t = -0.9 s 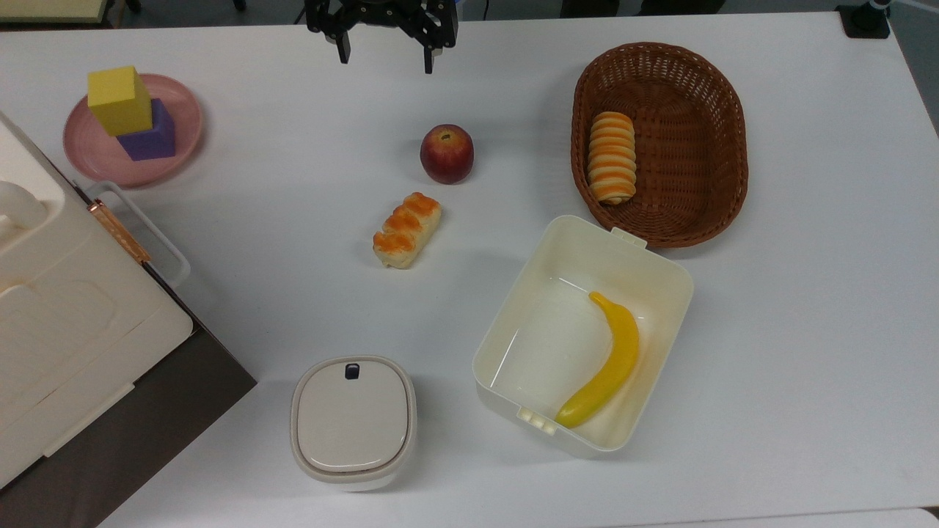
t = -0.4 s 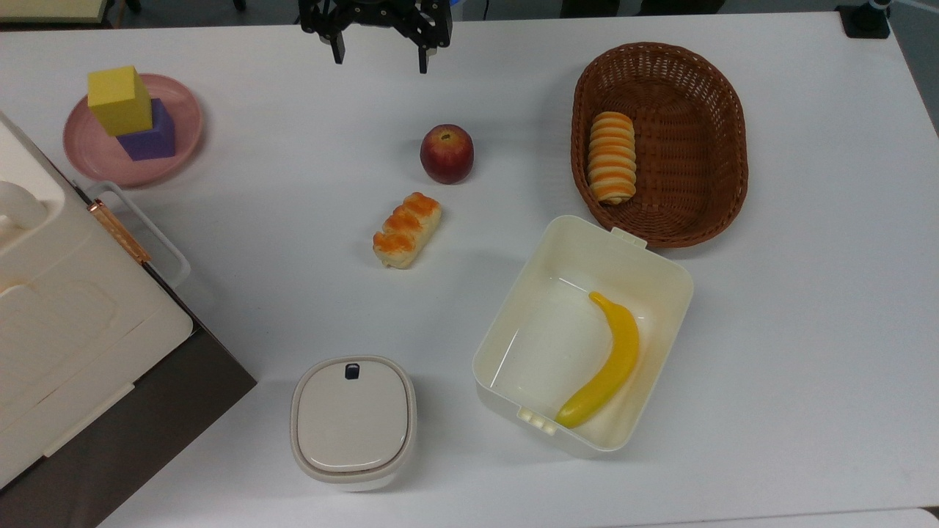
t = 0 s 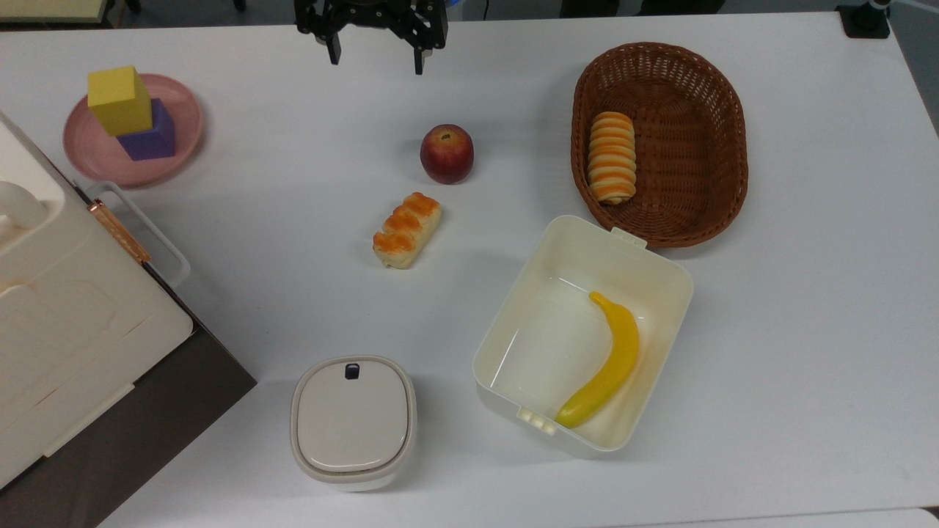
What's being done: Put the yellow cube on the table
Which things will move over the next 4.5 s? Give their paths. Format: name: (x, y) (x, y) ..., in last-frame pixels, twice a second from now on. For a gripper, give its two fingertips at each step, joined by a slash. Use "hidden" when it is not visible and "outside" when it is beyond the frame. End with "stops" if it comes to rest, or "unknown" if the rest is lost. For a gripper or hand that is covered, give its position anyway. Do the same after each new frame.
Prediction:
yellow cube: (120, 101) (120, 101) (120, 101) (120, 101) (120, 101) (120, 101) (117, 102) (119, 101) (215, 139) (305, 202)
gripper: (340, 62)/(415, 71) (240, 53)/(316, 58) (121, 16)/(192, 29) outside/(121, 20) (54, 44)/(119, 54) (72, 79)/(136, 69) (96, 103)/(150, 91) (96, 97)/(136, 89) (194, 140)/(236, 136) (297, 171)/(347, 168)

